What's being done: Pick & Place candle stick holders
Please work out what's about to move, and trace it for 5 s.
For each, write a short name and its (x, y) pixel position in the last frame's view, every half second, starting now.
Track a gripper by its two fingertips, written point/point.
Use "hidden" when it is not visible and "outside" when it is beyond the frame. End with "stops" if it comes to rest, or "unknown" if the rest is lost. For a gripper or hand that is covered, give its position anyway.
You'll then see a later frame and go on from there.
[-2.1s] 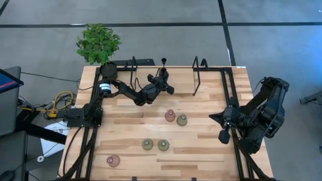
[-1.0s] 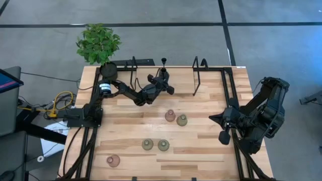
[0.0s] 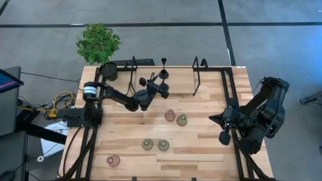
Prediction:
left gripper: (158, 75)/(164, 79) (154, 89)/(159, 95) (145, 104)/(147, 107) (135, 119)/(135, 120) (136, 124)/(136, 125) (137, 127)/(137, 128) stops
right gripper: (209, 117)/(209, 118) (209, 117)/(209, 118) (208, 119)/(208, 120) (207, 121)/(207, 122) (214, 127)/(214, 128) (213, 132)/(213, 133) (205, 134)/(205, 135) (196, 134)/(196, 135) (191, 138)/(191, 139) (184, 130)/(184, 131) (185, 123)/(185, 124)

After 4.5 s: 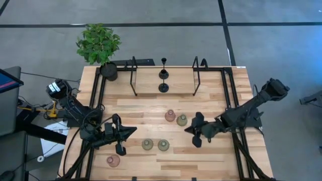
green glass candle holder: (182, 120) (182, 120) (182, 119) (180, 118) (179, 118) (176, 120) (173, 121) stops
right gripper: (184, 130)/(184, 131) (185, 123)/(185, 124) (186, 116)/(184, 122) (184, 113)/(182, 120) (183, 113)/(180, 120) (181, 116)/(178, 124) (180, 119)/(179, 126) (182, 119)/(180, 126) (181, 118)/(179, 125) (179, 115)/(177, 123) (178, 113)/(175, 121)

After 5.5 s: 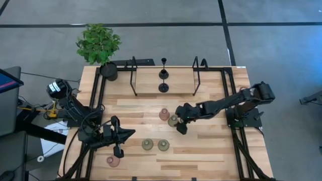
green glass candle holder: (173, 121) (169, 124) (171, 116) (173, 108) (176, 92) (178, 77) (180, 70) (178, 72) (176, 74) stops
right gripper: (176, 117)/(174, 125) (168, 121)/(166, 125) (170, 113)/(168, 117) (173, 105)/(171, 108) (176, 88)/(174, 92) (179, 74)/(176, 78) (181, 67)/(178, 71) (179, 68)/(177, 72) (177, 71)/(175, 74) stops

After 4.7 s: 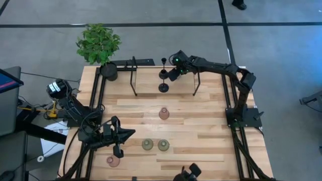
left gripper: (135, 130)/(135, 131) (135, 130)/(135, 131) (135, 130)/(135, 131) (135, 130)/(135, 131) (136, 130)/(136, 131) (138, 127)/(138, 128) (140, 124)/(140, 125) (145, 121)/(145, 122) (154, 118)/(154, 119) (155, 112)/(155, 113) (158, 110)/(158, 111)
right gripper: (177, 70)/(175, 73) (177, 68)/(174, 74) (179, 65)/(177, 72) (183, 72)/(181, 78) (186, 80)/(184, 85) (185, 88)/(184, 91) (184, 96)/(183, 98) (187, 101)/(187, 102) (196, 100)/(196, 101) (201, 104)/(201, 105) (203, 104)/(203, 105)

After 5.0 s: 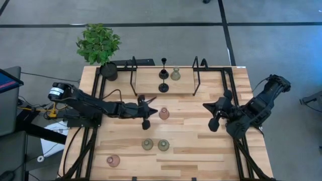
left gripper: (158, 110)/(158, 111) (154, 112)/(154, 113) (157, 112)/(157, 113) (159, 110)/(160, 114) (161, 108)/(163, 116) (163, 107)/(166, 117) (166, 107)/(169, 117) (167, 107)/(170, 118) (169, 107)/(172, 117) (170, 109)/(173, 116) (168, 110)/(171, 114)

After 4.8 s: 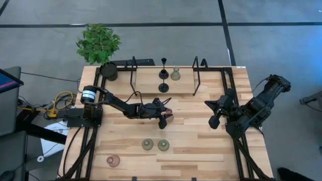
pink glass candle holder: (169, 115) (163, 111) (155, 97) (147, 79) (146, 70) (147, 69) (149, 74) (148, 80) (150, 86) stops
left gripper: (170, 112)/(173, 115) (165, 108)/(168, 112) (155, 95)/(159, 98) (146, 76)/(150, 79) (144, 68)/(149, 70) (145, 67)/(150, 69) (147, 70)/(152, 72) (146, 76)/(151, 78) (148, 82)/(153, 84) stops

